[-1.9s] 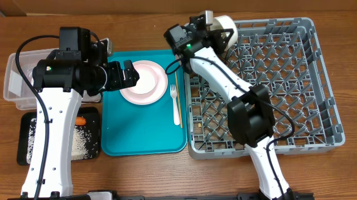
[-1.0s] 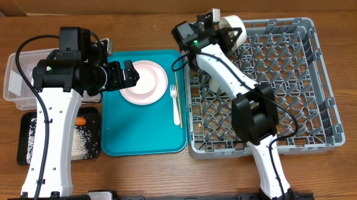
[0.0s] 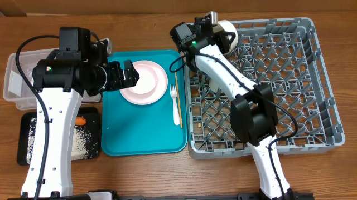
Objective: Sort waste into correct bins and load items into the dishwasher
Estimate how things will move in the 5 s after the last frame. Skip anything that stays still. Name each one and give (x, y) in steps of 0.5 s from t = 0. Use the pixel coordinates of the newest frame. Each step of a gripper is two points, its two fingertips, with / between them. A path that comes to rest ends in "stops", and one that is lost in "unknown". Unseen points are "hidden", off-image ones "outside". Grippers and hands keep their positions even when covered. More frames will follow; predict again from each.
white bowl: (225, 37) (218, 44) (214, 54) (211, 54) (210, 54) (210, 54) (210, 54) (210, 54) (210, 56) (208, 59) (208, 59)
robot's left gripper: (111, 83)/(138, 76) (111, 83)/(138, 76) (111, 83)/(138, 76) (111, 83)/(138, 76) (111, 83)/(138, 76) (111, 83)/(138, 76) (111, 83)/(138, 76) (111, 83)/(138, 76) (111, 83)/(138, 76) (111, 83)/(138, 76) (110, 75)/(137, 68)
robot's right gripper: (234, 36)/(234, 36) (221, 42)/(227, 38) (207, 51)/(219, 39) (193, 61)/(211, 46) (231, 28)/(236, 27) (222, 48)/(224, 48) (211, 62)/(211, 62) (220, 39)/(220, 39) (216, 54)/(216, 54) (212, 63)/(214, 63) (229, 59)/(249, 63)

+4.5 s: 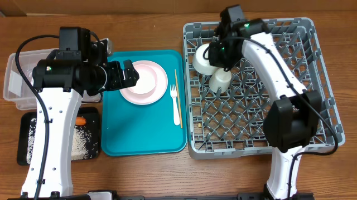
pink bowl: (142, 79) (142, 79) (142, 79) (142, 79) (142, 80) (147, 82) (169, 73) (180, 70) (184, 72) (187, 74) (189, 74)
robot's left gripper: (111, 83)/(138, 76) (110, 75)/(137, 68) (105, 64)/(133, 58) (110, 71)/(129, 65) (123, 86)/(136, 82) (129, 89)/(129, 89) (143, 70)/(144, 70) (168, 74)/(168, 74) (168, 76)/(168, 76) (169, 77)/(170, 77) (173, 79)/(173, 79)
robot's right gripper: (212, 63)/(214, 63) (229, 59)/(249, 63) (232, 67)/(254, 72) (233, 68)/(256, 72) (235, 68)/(257, 72) (234, 68)/(258, 71) (219, 70)/(240, 72) (210, 74)/(220, 73) (201, 76)/(204, 75) (203, 74)/(204, 73) (206, 72)/(207, 72)

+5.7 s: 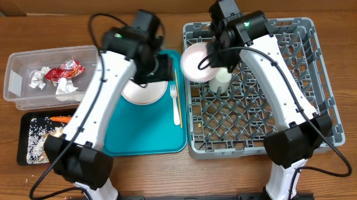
pink bowl: (200, 62) (281, 34) (312, 33) (287, 47) (282, 47) (276, 49) (268, 56) (261, 63) (255, 69) stops
robot's left gripper: (154, 79)/(172, 76) (133, 82)/(161, 75) stops
robot's right gripper: (222, 61)/(222, 60) (291, 41)/(291, 41) (318, 41)/(318, 41) (292, 52)/(292, 52) (286, 49)/(286, 49) (282, 51)/(282, 51) (275, 51)/(276, 51) (252, 56)/(267, 51) (236, 58)/(255, 52) (273, 43)/(277, 44) (257, 62)/(260, 63)

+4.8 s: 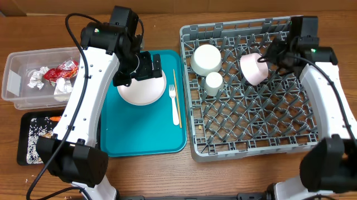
pink plate: (142, 83) (142, 83) (142, 83) (142, 83) (142, 83) (142, 83) (142, 83) (141, 79) (141, 74) (146, 74) (177, 87)
robot's left gripper: (132, 81)/(161, 75) (132, 81)/(161, 75) (132, 81)/(161, 75) (124, 76)/(153, 71) (114, 84)/(132, 79) (118, 95)/(137, 90) (119, 94)/(137, 88) (121, 94)/(125, 92) (120, 83)/(120, 82) (119, 80)/(119, 80) (149, 85)/(149, 85)
robot's right gripper: (271, 53)/(272, 54) (246, 68)/(249, 69) (230, 63)/(238, 65) (213, 85)/(223, 86) (213, 89)/(230, 89) (214, 89)/(231, 89) (214, 89)/(231, 89) (215, 89)/(232, 89) (215, 88)/(232, 88) (208, 86)/(228, 86) (200, 84)/(217, 83)

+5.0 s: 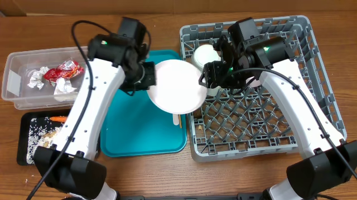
pink plate: (177, 87) (186, 85) (186, 85) (203, 76) (237, 67) (275, 61) (297, 39) (303, 51) (307, 71) (282, 83) (280, 82)
robot's left gripper: (149, 85)/(149, 85) (157, 84)/(157, 84) (156, 83)/(157, 83) (147, 84)/(168, 82) (146, 87)/(168, 85) (145, 89)/(167, 87) (144, 87)/(165, 86) (145, 97)/(164, 96) (150, 97)/(168, 95) (141, 87)/(159, 84) (138, 88)/(159, 85)
robot's right gripper: (200, 84)/(217, 83) (203, 85)/(218, 84) (212, 83)/(212, 83) (219, 77)/(219, 77) (266, 53)/(267, 53) (312, 64)/(312, 64) (335, 39)/(335, 39) (339, 44)/(339, 44) (331, 72)/(331, 72) (299, 84)/(299, 84) (283, 92)/(296, 90)

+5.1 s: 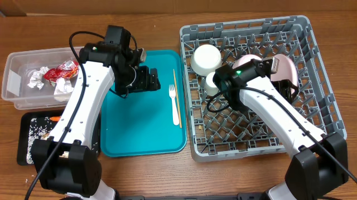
robot's left gripper: (137, 90)/(160, 86) (115, 94)/(139, 86) (101, 91)/(125, 79) (101, 91)/(125, 79) (101, 91)/(125, 79) (101, 91)/(125, 79) (101, 91)/(125, 79) (101, 91)/(125, 79) (101, 87)/(124, 74) (83, 81)/(110, 70) (63, 75)/(94, 68)
robot's right gripper: (280, 93)/(298, 90) (274, 90)/(296, 89) (194, 80)/(214, 79) (156, 98)/(170, 94) (161, 103)/(173, 101) (165, 105)/(172, 104) (166, 107)/(173, 106) (168, 107)/(176, 105) (168, 106)/(177, 104) (166, 103)/(176, 100) (168, 103)/(181, 100)

